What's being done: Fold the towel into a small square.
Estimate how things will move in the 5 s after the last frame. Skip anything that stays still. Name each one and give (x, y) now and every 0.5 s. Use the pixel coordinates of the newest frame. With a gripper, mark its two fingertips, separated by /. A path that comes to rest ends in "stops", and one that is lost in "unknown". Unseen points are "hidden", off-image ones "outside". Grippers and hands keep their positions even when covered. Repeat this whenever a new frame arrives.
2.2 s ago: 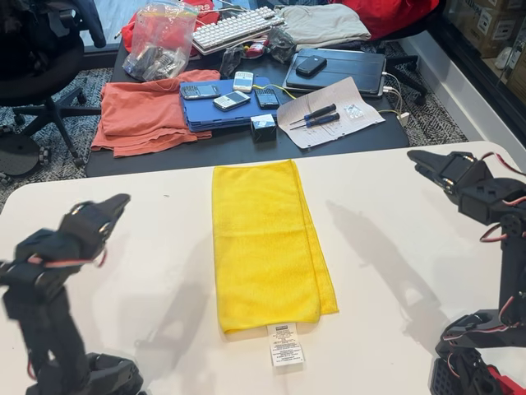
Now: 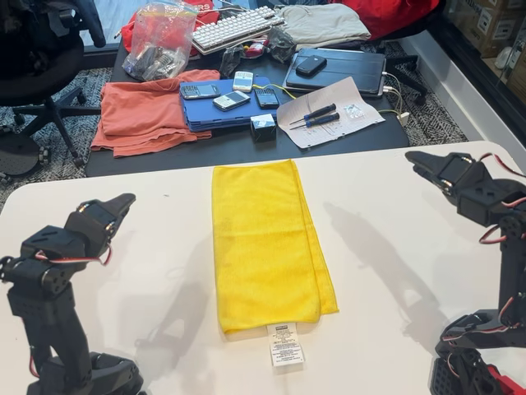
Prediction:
left gripper: (135, 196)/(129, 208) (135, 196)/(129, 208) (135, 196)/(129, 208) (135, 196)/(129, 208) (135, 196)/(129, 208) (135, 196)/(129, 208) (135, 196)/(129, 208) (135, 197)/(128, 209) (177, 228)/(167, 239) (166, 223)/(157, 234) (185, 258)/(175, 268)
right gripper: (405, 155)/(413, 168) (406, 153)/(414, 167) (406, 154)/(413, 167) (408, 153)/(415, 167) (406, 154)/(414, 167) (406, 154)/(414, 167) (408, 152)/(416, 166) (404, 155)/(412, 168) (383, 184)/(393, 196) (340, 240)/(358, 249) (341, 234)/(366, 246)

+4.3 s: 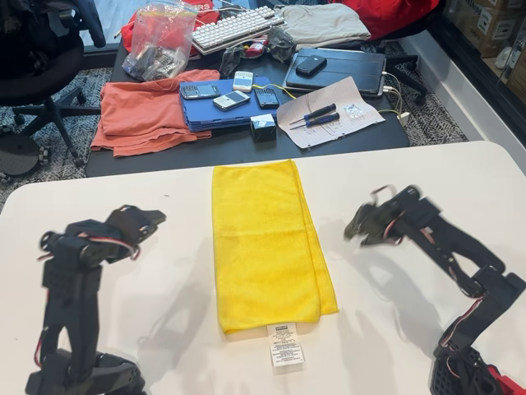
yellow towel: (269, 249) (269, 249) (269, 249) (269, 249) (269, 249) (265, 260) (265, 292) (259, 267) (253, 252) (249, 245) (249, 245)
left gripper: (165, 216)/(157, 227) (167, 234)/(158, 245) (213, 294)/(201, 301) (226, 320)/(214, 325) (237, 323)/(224, 329) (228, 336)/(222, 338) (246, 351)/(239, 352) (232, 259)/(226, 264) (214, 212)/(209, 219) (200, 195)/(193, 206) (208, 177)/(190, 205)
right gripper: (346, 236)/(361, 244) (330, 245)/(355, 255) (358, 218)/(381, 233) (372, 206)/(394, 223) (369, 206)/(392, 223) (387, 174)/(407, 195) (404, 166)/(422, 188) (403, 169)/(420, 191) stops

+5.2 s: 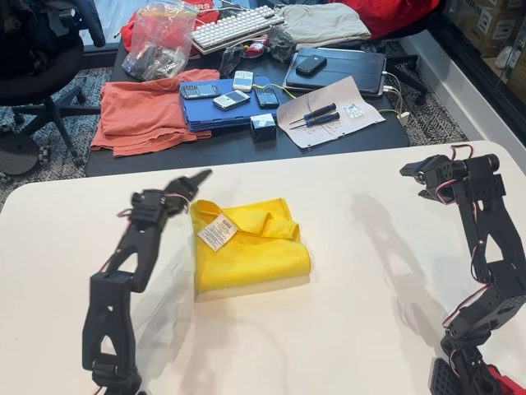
left gripper: (211, 170)/(188, 205) (180, 154)/(159, 185) (129, 162)/(109, 212) (106, 166)/(89, 215) (101, 168)/(90, 202) (89, 160)/(94, 200) (105, 159)/(106, 202) (130, 147)/(125, 193) (71, 133)/(81, 165) outside outside
right gripper: (400, 171)/(418, 193) (330, 206)/(353, 221) (290, 221)/(311, 232) (274, 227)/(292, 236) (274, 226)/(288, 234) (275, 198)/(291, 211) (296, 187)/(316, 203) (351, 170)/(363, 186) (458, 142)/(463, 158) outside outside

